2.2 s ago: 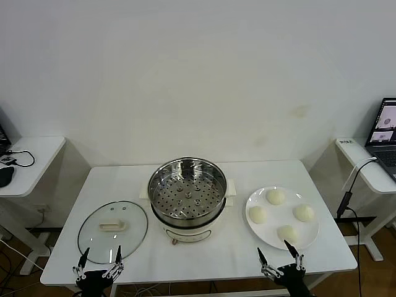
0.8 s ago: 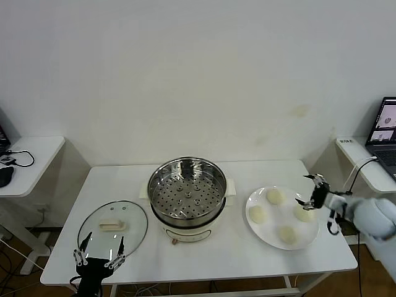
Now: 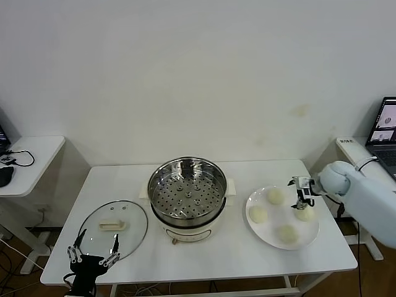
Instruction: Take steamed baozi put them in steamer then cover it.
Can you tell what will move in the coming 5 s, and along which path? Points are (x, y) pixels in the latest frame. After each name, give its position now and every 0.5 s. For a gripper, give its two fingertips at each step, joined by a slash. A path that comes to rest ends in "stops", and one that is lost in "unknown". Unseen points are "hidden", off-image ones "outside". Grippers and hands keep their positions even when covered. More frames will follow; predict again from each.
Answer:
white baozi: (275, 197) (275, 197) (275, 197) (276, 194) (272, 187) (246, 170) (220, 152) (194, 159) (185, 171) (184, 174) (184, 174)
robot's left gripper: (87, 230)/(119, 235) (85, 231)/(116, 236) (85, 231)/(116, 235) (85, 230)/(117, 235) (87, 230)/(118, 235) (88, 226)/(119, 232) (81, 225)/(112, 230) (75, 222)/(107, 227) (74, 221)/(107, 226) stops
robot's right gripper: (287, 186)/(289, 206) (280, 187)/(282, 206) (277, 189)/(279, 204) (278, 190)/(280, 203) (279, 173)/(280, 188) (257, 141)/(259, 157) (210, 141)/(216, 156) (185, 155)/(196, 166) (180, 167)/(193, 176) (179, 167)/(196, 178) (187, 147)/(203, 163)

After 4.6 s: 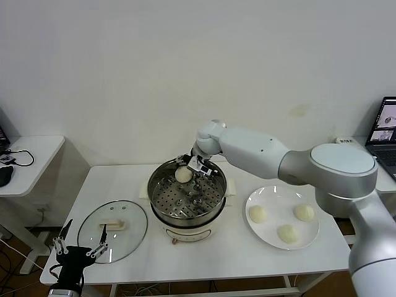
white baozi: (257, 214) (257, 214) (257, 214) (257, 214) (257, 214) (257, 214) (257, 214) (259, 208) (256, 179) (225, 161) (193, 169)
robot's left gripper: (74, 220)/(107, 225) (75, 217)/(107, 223) (72, 209)/(105, 215) (72, 209)/(105, 214) (69, 212)/(103, 218) (69, 213)/(102, 218) (69, 214)/(102, 219) (70, 213)/(103, 219) (72, 210)/(105, 216) (69, 209)/(101, 214) (64, 209)/(97, 214)
robot's right gripper: (180, 165)/(197, 176) (192, 143)/(208, 160) (246, 151)/(254, 173) (269, 182)/(275, 204) (264, 198)/(268, 219) (258, 204)/(262, 224) (257, 206)/(260, 222) (259, 200)/(261, 215) (259, 166)/(261, 182) (219, 148)/(221, 166) (183, 167)/(184, 184)

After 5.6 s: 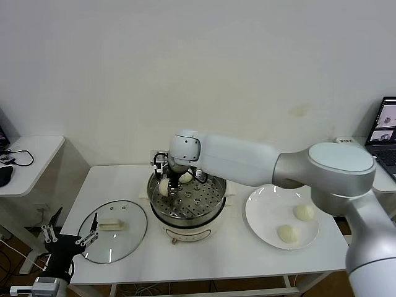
white baozi: (288, 234) (288, 234) (288, 234) (288, 234) (288, 234) (288, 234) (288, 234) (288, 234) (289, 232) (287, 204) (260, 166)
robot's left gripper: (63, 209)/(97, 214) (64, 208)/(98, 213) (63, 206)/(97, 211) (70, 205)/(104, 210) (75, 208)/(107, 214) stops
robot's right gripper: (169, 179)/(169, 195) (168, 176)/(168, 196) (191, 160)/(195, 182) (252, 166)/(260, 189) (286, 197)/(295, 220) (293, 219)/(301, 242) (291, 224)/(298, 246) (288, 225)/(293, 243) (291, 225)/(295, 239) (289, 195)/(292, 210) (258, 152)/(261, 168)

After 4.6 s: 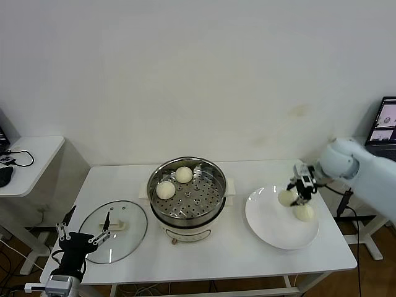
white baozi: (287, 197) (253, 158) (208, 172) (189, 190) (184, 203) stops
robot's left gripper: (77, 207)/(110, 213) (73, 208)/(106, 214) (67, 209)/(101, 214) (65, 209)/(99, 214) (64, 209)/(99, 214) (64, 208)/(99, 213) (68, 204)/(102, 209) (76, 204)/(109, 210) (78, 208)/(111, 215) stops
robot's right gripper: (286, 185)/(289, 200) (248, 149)/(252, 164) (200, 165)/(208, 179) (181, 189)/(193, 201) (178, 200)/(192, 209) (177, 189)/(197, 203) (220, 160)/(234, 181) (283, 174)/(289, 197) (308, 196)/(313, 217) (308, 201)/(312, 222) (305, 204)/(308, 223)

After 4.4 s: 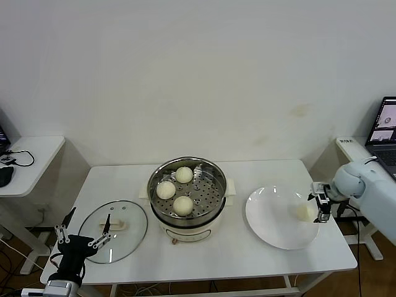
white baozi: (304, 212) (304, 211) (304, 210) (299, 194) (270, 167) (230, 165) (201, 178) (202, 185) (203, 189) stops
robot's right gripper: (309, 201)/(313, 222) (305, 203)/(308, 223) (304, 207)/(306, 220) (304, 191)/(306, 204) (272, 156)/(274, 171) (222, 154)/(223, 170) (204, 174)/(205, 189) (205, 182)/(205, 196) (205, 174)/(205, 195) (210, 161)/(207, 183) (217, 142)/(204, 162)

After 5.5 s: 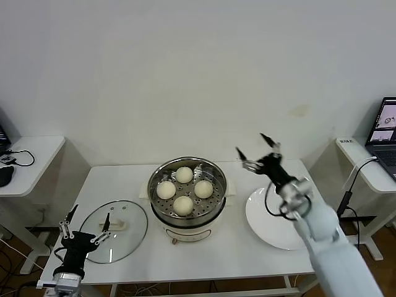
glass lid with cream handle: (113, 231) (113, 231) (113, 231) (113, 231) (113, 231) (113, 231) (108, 229) (103, 227) (81, 210) (90, 192) (125, 185)
robot's left gripper: (79, 206)/(110, 214) (88, 213)/(105, 228) (103, 222)/(108, 238) (106, 215)/(109, 231) (109, 206)/(110, 222) (110, 202)/(113, 218) (111, 207)/(112, 215) (104, 207)/(105, 208) (80, 190)/(80, 191) (83, 169)/(84, 171) (124, 160)/(125, 162)
robot's right gripper: (264, 134)/(240, 145) (321, 190)/(294, 192) (334, 217)/(306, 216) (336, 228)/(308, 227) (334, 233)/(306, 231) (332, 235)/(304, 233) (330, 234)/(302, 233) (326, 233)/(298, 232) (318, 230)/(290, 231) (312, 228)/(285, 231) (300, 226)/(274, 230)

